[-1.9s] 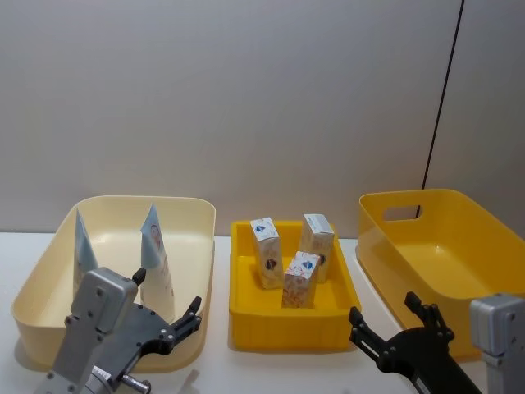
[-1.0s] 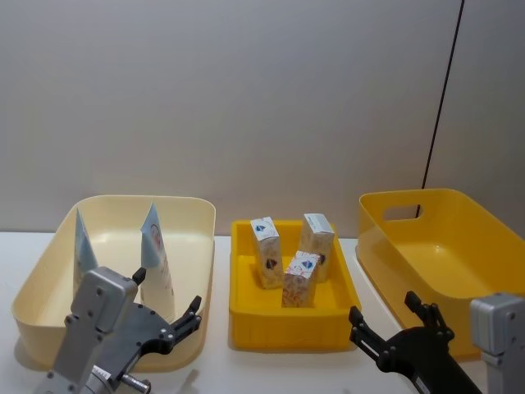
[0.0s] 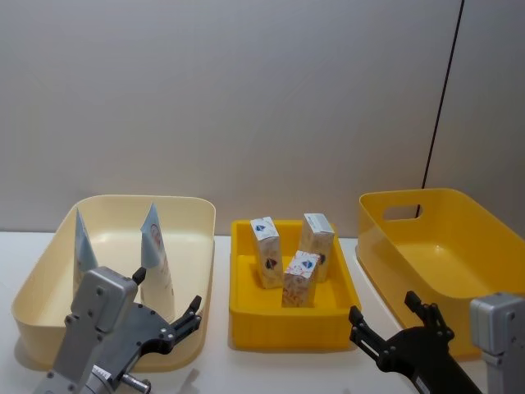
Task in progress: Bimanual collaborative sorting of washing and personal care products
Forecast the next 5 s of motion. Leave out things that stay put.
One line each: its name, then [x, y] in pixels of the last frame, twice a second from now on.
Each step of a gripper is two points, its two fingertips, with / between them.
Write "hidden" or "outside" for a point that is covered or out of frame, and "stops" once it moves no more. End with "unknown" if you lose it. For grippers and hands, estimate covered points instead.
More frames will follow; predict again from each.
blue and white facial cleanser tube: [156, 268] [156, 268] [156, 268] [156, 268] [156, 267] [157, 265] [159, 263] [158, 245] [174, 229] [194, 213] [225, 224]
robot's left gripper: [143, 269]/[196, 297] [134, 264]/[187, 288] [121, 253]/[174, 270] [123, 250]/[173, 264] [129, 246]/[177, 259] [141, 244]/[177, 254] [152, 247]/[168, 251] [152, 232]/[165, 236] [161, 203]/[174, 208] [188, 191]/[200, 198] [236, 206]/[245, 213]

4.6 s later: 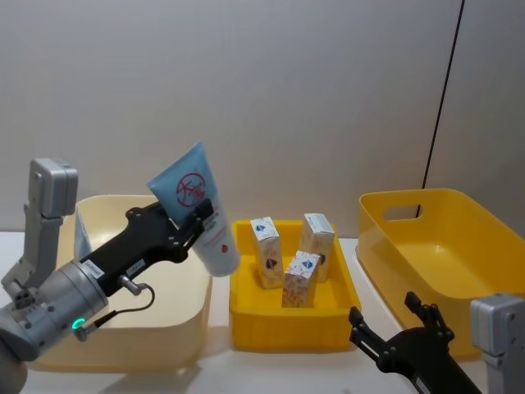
blue and white facial cleanser tube: [198, 210] [231, 228] [265, 245] [272, 250] [274, 250] [275, 251] [275, 251] [275, 251] [274, 252] [273, 252] [306, 237]
robot's left gripper: [196, 192]/[207, 199] [242, 209]/[252, 217] [266, 224]/[276, 232] [274, 229]/[283, 237] [276, 230]/[285, 238] [276, 231]/[286, 239] [276, 231]/[286, 239] [276, 231]/[286, 239] [276, 231]/[285, 239] [275, 227]/[291, 241] [268, 221]/[298, 249]
robot's right gripper: [353, 310]/[408, 294] [353, 310]/[408, 294] [352, 312]/[406, 295] [347, 326]/[396, 303] [332, 319]/[377, 291] [309, 311]/[350, 278] [294, 309]/[332, 272] [275, 304]/[313, 265] [271, 297]/[298, 268] [270, 294]/[292, 270] [278, 289]/[298, 269]

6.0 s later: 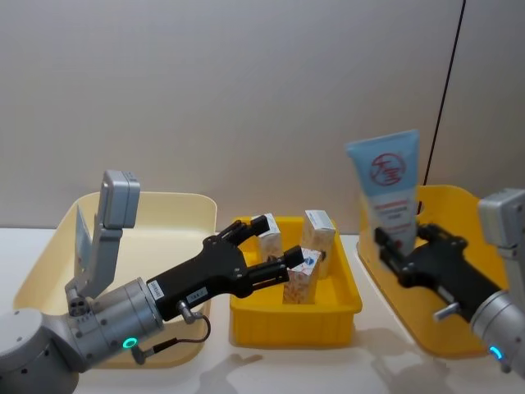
blue and white facial cleanser tube: [389, 198] [454, 169] [493, 177] [492, 195] [457, 264] [447, 279] stops
robot's left gripper: [266, 220]/[299, 250] [266, 220]/[299, 250] [266, 220]/[299, 250] [266, 220]/[299, 250] [266, 220]/[299, 250] [266, 220]/[299, 250] [266, 220]/[299, 250] [257, 229]/[293, 259] [229, 247]/[271, 277] [198, 260]/[244, 289] [163, 267]/[214, 295]
robot's right gripper: [380, 233]/[405, 221] [440, 203]/[469, 195] [483, 203]/[514, 198] [476, 225]/[507, 221] [460, 234]/[508, 228] [453, 237]/[510, 231] [451, 231]/[507, 225] [442, 215]/[498, 209] [418, 240]/[473, 231] [375, 285]/[430, 271] [353, 310]/[408, 294]

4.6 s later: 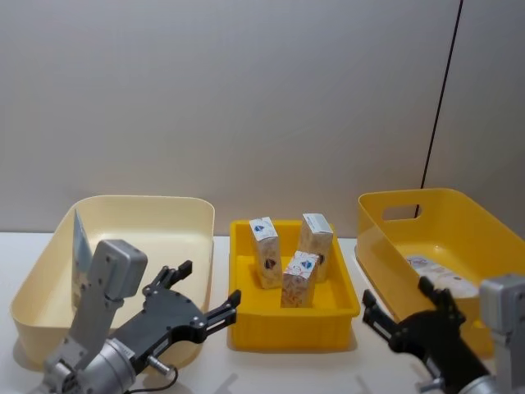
robot's left gripper: [191, 261]/[238, 290] [156, 267]/[208, 296] [143, 269]/[196, 296] stops
robot's right gripper: [367, 294]/[422, 280] [353, 310]/[408, 294] [353, 310]/[408, 294] [342, 298]/[395, 280] [314, 280]/[365, 263] [296, 272]/[345, 258] [280, 269]/[329, 256] [275, 272]/[324, 260] [273, 278]/[321, 267] [278, 278]/[313, 270] [284, 278]/[307, 272]

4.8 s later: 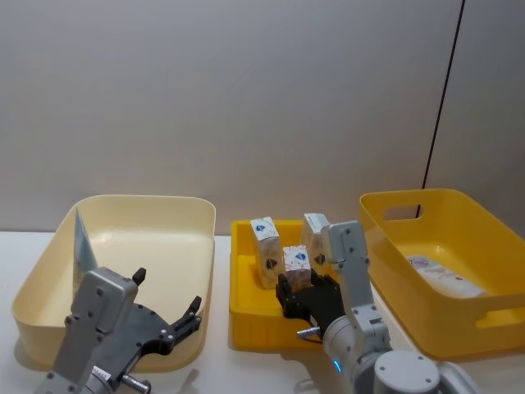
small pink floral carton: [298, 277] [298, 277] [306, 262] [334, 217] [406, 168] [488, 162] [508, 187] [490, 216] [473, 245] [465, 265] [464, 280]
robot's right gripper: [283, 277]/[308, 272] [285, 276]/[308, 270] [293, 248]/[317, 242] [320, 198]/[346, 192] [394, 138]/[424, 133] [490, 127]/[523, 123] [522, 161]/outside [492, 187]/[523, 186] [459, 221]/[487, 219] [440, 237]/[484, 234] [431, 242]/[489, 238]

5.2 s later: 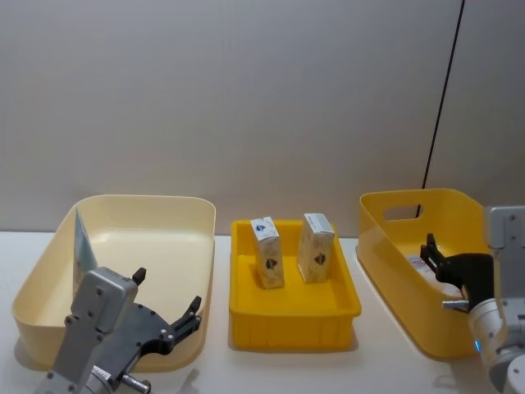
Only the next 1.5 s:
robot's right gripper: [431, 236]/[489, 232] [435, 205]/[496, 200] [437, 187]/[500, 182] [404, 232]/[463, 223]

